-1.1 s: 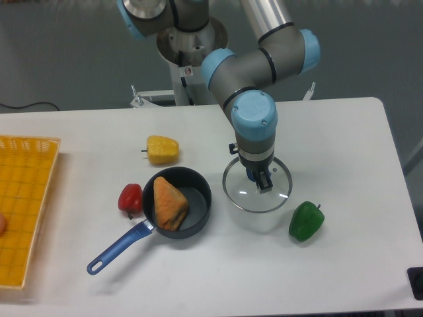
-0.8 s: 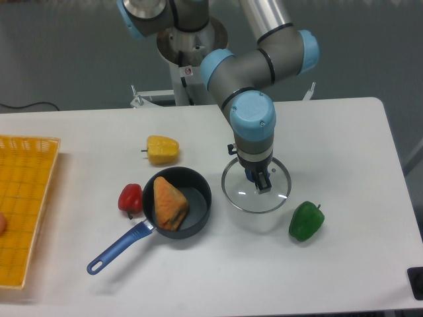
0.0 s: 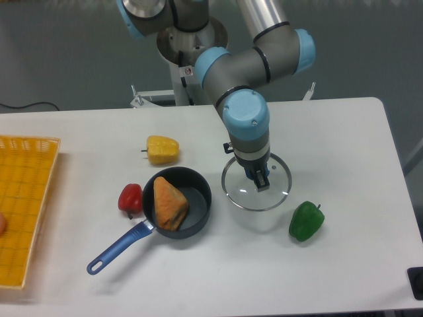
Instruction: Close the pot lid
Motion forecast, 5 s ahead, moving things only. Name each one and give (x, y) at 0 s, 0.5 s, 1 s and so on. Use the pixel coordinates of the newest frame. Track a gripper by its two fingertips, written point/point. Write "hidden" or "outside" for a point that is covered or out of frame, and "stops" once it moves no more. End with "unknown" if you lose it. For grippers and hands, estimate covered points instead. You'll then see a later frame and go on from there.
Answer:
glass lid with blue knob: (256, 182) (247, 178) (231, 176) (212, 179) (198, 183) (188, 187) (184, 191) (181, 194) (178, 196) stops
gripper: (259, 181)/(254, 165) (248, 178)/(243, 162) (234, 176)/(228, 160) (212, 179)/(207, 163) (196, 182)/(190, 166) (187, 188)/(180, 172) (185, 191)/(178, 176) (180, 195)/(172, 179) stops

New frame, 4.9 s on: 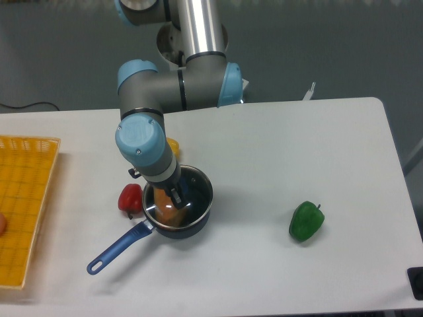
gripper: (179, 197)/(171, 181) (179, 198)/(171, 182) (178, 198)/(170, 182) (177, 198)/(169, 183) (176, 198)/(168, 183) (178, 198)/(170, 183) (178, 199)/(170, 183) (179, 201)/(168, 180) (181, 204)/(165, 174) (188, 198)/(169, 168) (226, 189)/(207, 157)

